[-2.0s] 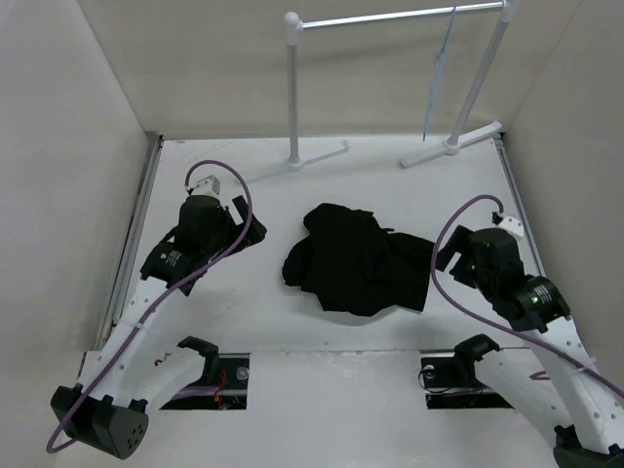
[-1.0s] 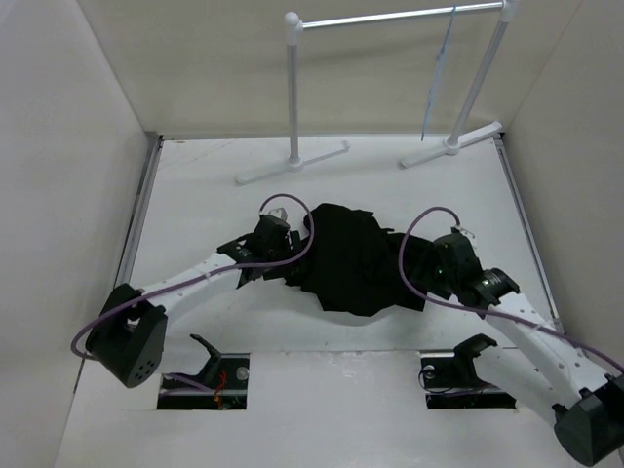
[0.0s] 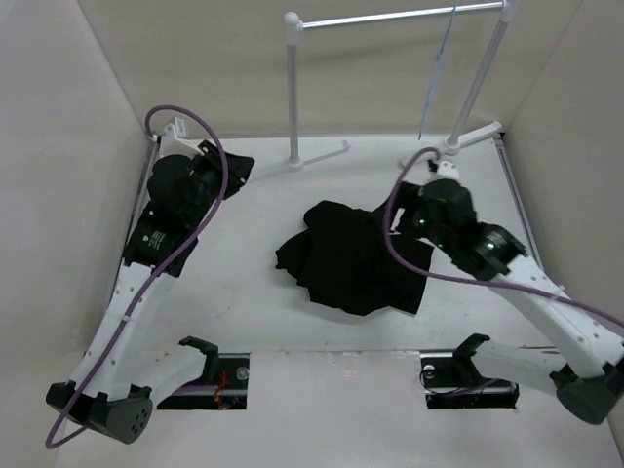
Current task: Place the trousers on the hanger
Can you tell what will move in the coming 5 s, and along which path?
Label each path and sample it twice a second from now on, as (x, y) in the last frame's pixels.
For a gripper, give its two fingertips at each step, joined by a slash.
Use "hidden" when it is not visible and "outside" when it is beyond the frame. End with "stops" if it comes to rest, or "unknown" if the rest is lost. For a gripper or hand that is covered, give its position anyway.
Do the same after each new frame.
black trousers: (355, 259) (355, 259) (377, 243) (402, 241) (424, 265) (429, 268) (396, 243) (384, 248) (381, 261) (381, 261) (369, 249)
robot's left gripper: (248, 163)/(253, 160) (275, 263)/(292, 256) (261, 204)/(263, 202) (220, 114)/(224, 109) (324, 302)/(351, 300) (389, 310)/(400, 311) (309, 226)/(311, 226) (237, 202)/(243, 200) (291, 220)/(310, 213) (324, 215)/(346, 205) (333, 200)/(335, 199)
robot's right gripper: (375, 212)/(399, 216) (383, 256)/(384, 256) (396, 202)/(396, 202) (456, 162)/(456, 162) (432, 181)/(432, 181) (426, 175)/(426, 175) (426, 154)/(426, 154) (423, 157)/(423, 157) (412, 199)/(430, 213) (454, 252)/(468, 274) (435, 253)/(435, 253)

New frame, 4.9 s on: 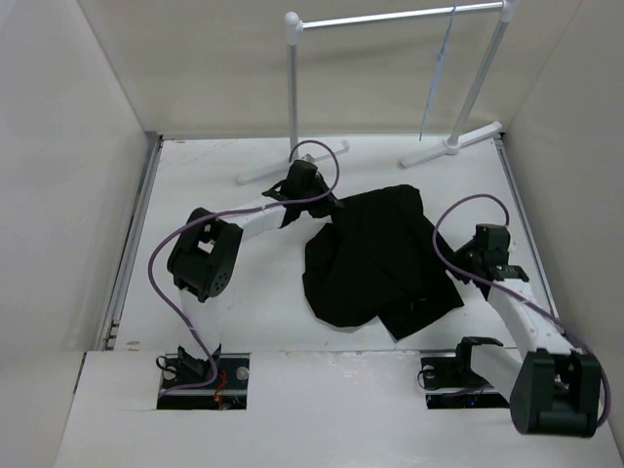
black trousers: (381, 261) (327, 206) (308, 232) (319, 267) (324, 282) stops
robot's left gripper: (340, 208)/(343, 206) (255, 123)/(257, 121) (246, 105)/(251, 104) (317, 213)/(340, 215) (198, 241)/(216, 219) (206, 266)/(218, 244) (197, 277)/(205, 257) (203, 250)/(204, 247) (188, 160)/(193, 151) (197, 264)/(208, 238) (207, 250)/(208, 247)
robot's right gripper: (442, 259)/(444, 262) (414, 203)/(414, 203) (448, 176)/(448, 176) (456, 218)/(462, 224) (415, 229)/(415, 229) (371, 271)/(389, 275) (370, 272)/(389, 275) (381, 270)/(389, 272) (389, 259)/(407, 266) (384, 264)/(401, 270) (380, 267)/(397, 272)

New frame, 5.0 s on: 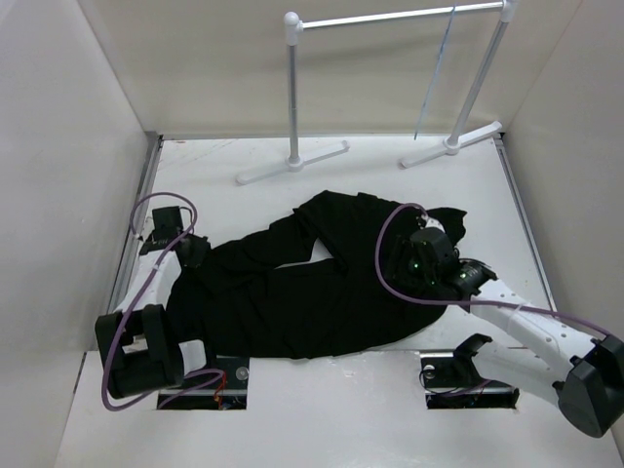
black trousers: (324, 282) (314, 267) (315, 273) (314, 273) (314, 273) (314, 273) (313, 271) (308, 261) (307, 270) (314, 267) (317, 259)
robot's left gripper: (207, 252)/(208, 249) (195, 123)/(197, 120) (171, 206)/(172, 203) (145, 142)/(146, 138) (184, 241)/(194, 218) (190, 238)/(193, 230) (169, 186)/(170, 183) (164, 156)/(165, 153) (160, 172)/(161, 169) (181, 179)/(183, 176) (184, 181)/(198, 164)
robot's right gripper: (378, 268)/(396, 273) (390, 252)/(408, 260) (407, 250)/(421, 259) (426, 233)/(445, 249) (430, 214)/(444, 227) (428, 212)/(440, 224) (439, 218)/(439, 218) (458, 205)/(458, 205) (469, 213)/(469, 213) (465, 215)/(465, 215) (450, 171)/(461, 190)

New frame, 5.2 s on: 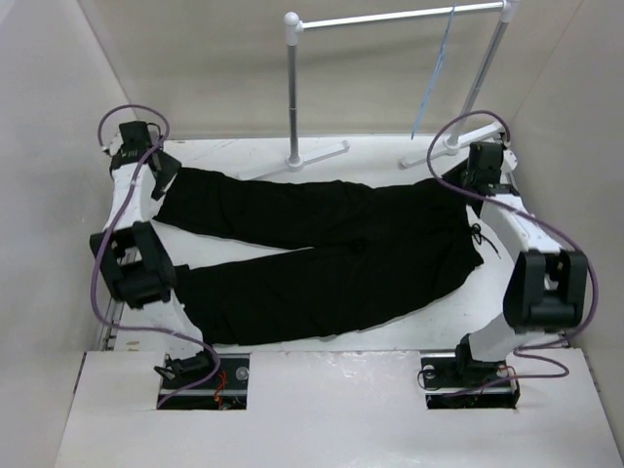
black trousers: (316, 257) (316, 257) (316, 257) (310, 246) (308, 245) (308, 245) (308, 244) (308, 242) (308, 231) (303, 209) (304, 200)
robot's left gripper: (166, 191)/(178, 174) (194, 256)/(207, 237) (189, 282)/(196, 271) (171, 239)/(178, 229) (160, 282)/(169, 263) (179, 310)/(182, 296) (161, 275)/(161, 273) (173, 273)/(173, 271) (148, 243)/(149, 240) (164, 163)/(165, 160) (171, 161)/(184, 143)
robot's right gripper: (446, 176)/(451, 182) (427, 238)/(431, 242) (382, 269)/(397, 276) (402, 259)/(421, 273) (407, 277)/(408, 278) (400, 277)/(419, 289) (444, 278)/(454, 296) (440, 285)/(443, 291) (458, 263)/(458, 263) (448, 205)/(448, 205) (433, 168)/(444, 184)

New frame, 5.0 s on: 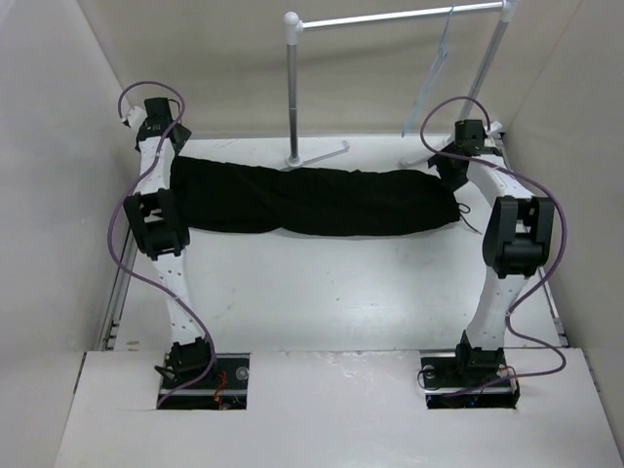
black trousers: (304, 200) (304, 200) (305, 199) (308, 198) (334, 242) (336, 248) (336, 248) (335, 248) (333, 248) (333, 248) (327, 250)
robot's left gripper: (171, 162)/(184, 143) (164, 221)/(173, 197) (176, 224)/(182, 202) (179, 214)/(180, 210) (180, 261)/(182, 255) (168, 258)/(182, 235) (212, 241)/(215, 238) (194, 234)/(196, 231) (155, 201)/(162, 195) (272, 223)/(281, 218) (241, 259)/(249, 251)
robot's right gripper: (433, 168)/(444, 184) (431, 203)/(435, 208) (435, 218)/(446, 239) (449, 219)/(449, 219) (488, 255)/(488, 255) (481, 224)/(490, 252) (401, 242)/(401, 242) (381, 258)/(381, 258) (404, 253)/(405, 254) (483, 240)/(495, 267) (479, 257)/(486, 284)

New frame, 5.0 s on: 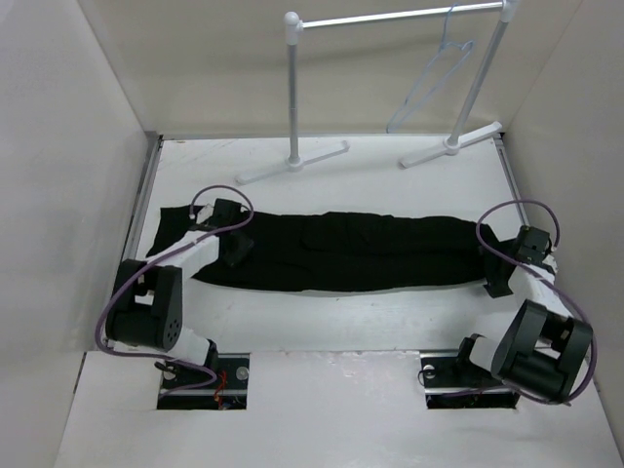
black trousers: (328, 250) (338, 248) (373, 243) (346, 242) (287, 246) (249, 262) (249, 262) (254, 262) (292, 258) (304, 258) (304, 258)
robot's left gripper: (241, 259)/(249, 251) (242, 264)/(256, 250) (322, 216)/(346, 206) (230, 194)/(251, 173) (171, 240)/(185, 213) (140, 262)/(154, 231) (162, 292)/(175, 264) (182, 293)/(192, 275) (214, 260)/(224, 246) (223, 276)/(233, 265) (217, 293)/(231, 279)
robot's right gripper: (479, 257)/(486, 284) (479, 258)/(480, 261) (510, 186)/(511, 189) (419, 172)/(422, 173) (269, 177)/(272, 177) (191, 255)/(219, 250) (327, 219)/(351, 224) (329, 247)/(330, 248) (376, 223)/(382, 230) (375, 232)/(390, 246) (375, 241)/(391, 255)

